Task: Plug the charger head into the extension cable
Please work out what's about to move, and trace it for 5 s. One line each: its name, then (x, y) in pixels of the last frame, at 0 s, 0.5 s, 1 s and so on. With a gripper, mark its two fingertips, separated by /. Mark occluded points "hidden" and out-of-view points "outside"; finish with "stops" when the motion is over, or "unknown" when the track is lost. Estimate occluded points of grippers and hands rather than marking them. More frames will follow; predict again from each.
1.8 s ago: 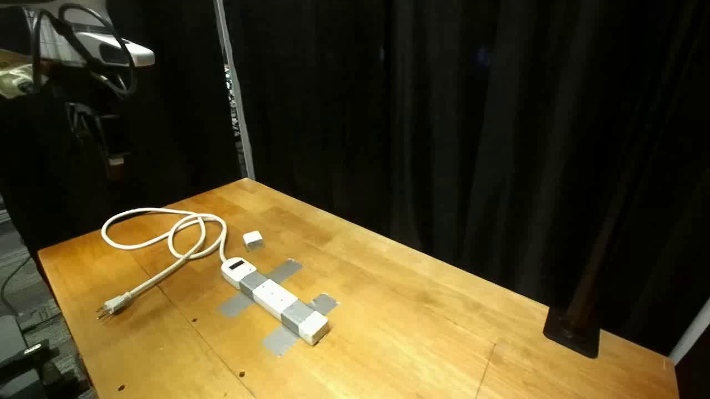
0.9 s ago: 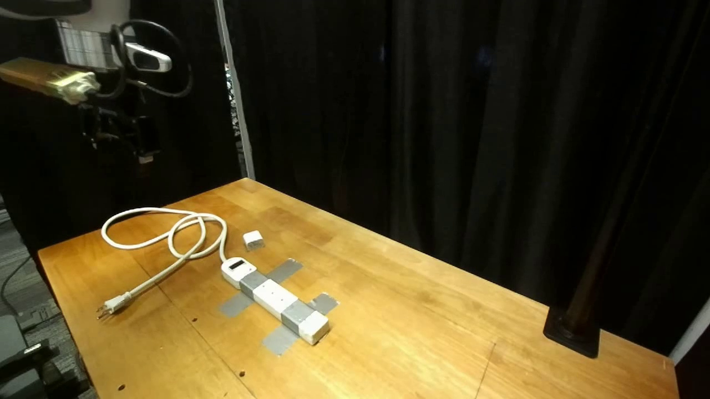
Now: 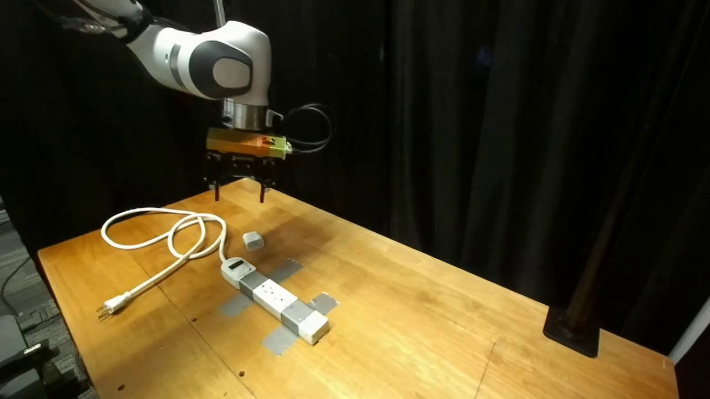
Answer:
gripper: (261, 202)/(220, 201) (262, 210)/(223, 210) (266, 218)/(228, 216) (293, 221)/(258, 227) (272, 228)/(237, 235) (270, 236)/(233, 240) (272, 237)/(237, 243) (262, 240)/(227, 248) (251, 242)/(229, 247) (263, 229)/(230, 237) (263, 237)/(228, 244)

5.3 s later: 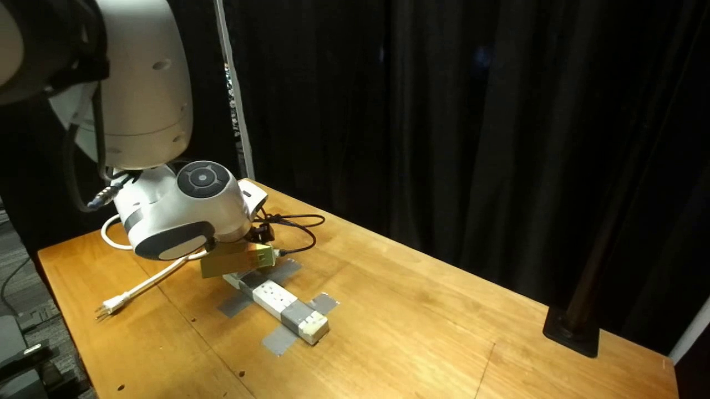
white charger head: hidden hidden hidden hidden hidden (265, 239) (265, 239) (268, 240) (273, 239) (274, 239) (292, 230)
gripper: (262, 243)/(226, 250) (257, 244)/(235, 249) (260, 244)/(240, 247) (279, 248)/(259, 252) (279, 241)/(250, 244) (283, 239)/(246, 246) (287, 238)/(254, 247) (289, 240)/(259, 249) (283, 243)/(266, 247) (282, 245)/(265, 248) (304, 235)/(286, 240)

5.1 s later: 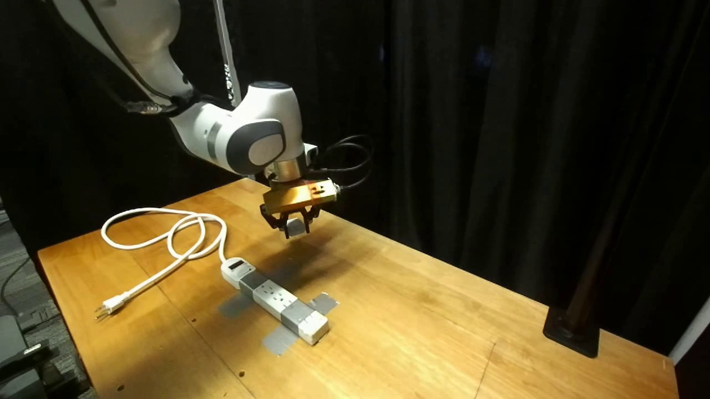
white charger head: (295, 228) (291, 227) (272, 241) (251, 255) (230, 263) (237, 258) (250, 241) (260, 248) (270, 255) (272, 265) (272, 273)
gripper: (306, 233)/(288, 238) (304, 229)/(285, 235) (290, 239)/(268, 247) (266, 248)/(242, 258) (246, 256)/(220, 265) (253, 251)/(228, 260) (263, 227)/(243, 240) (275, 230)/(257, 243) (283, 242)/(264, 255) (286, 253)/(267, 266) (287, 261)/(267, 273)

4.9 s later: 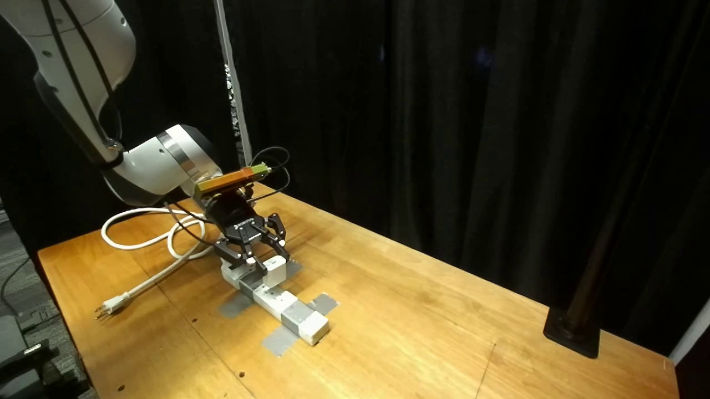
white charger head: (273, 272) (270, 276) (268, 275) (268, 275) (267, 277) (267, 279) stops
gripper: (288, 258)/(269, 271) (284, 264)/(264, 275) (283, 262)/(264, 274) (283, 265)/(263, 276) (283, 267)/(263, 278) (282, 267)/(263, 279) (281, 270)/(262, 283) (280, 270)/(261, 284) (279, 283)/(244, 307) (275, 273)/(236, 299) (278, 211)/(241, 235)

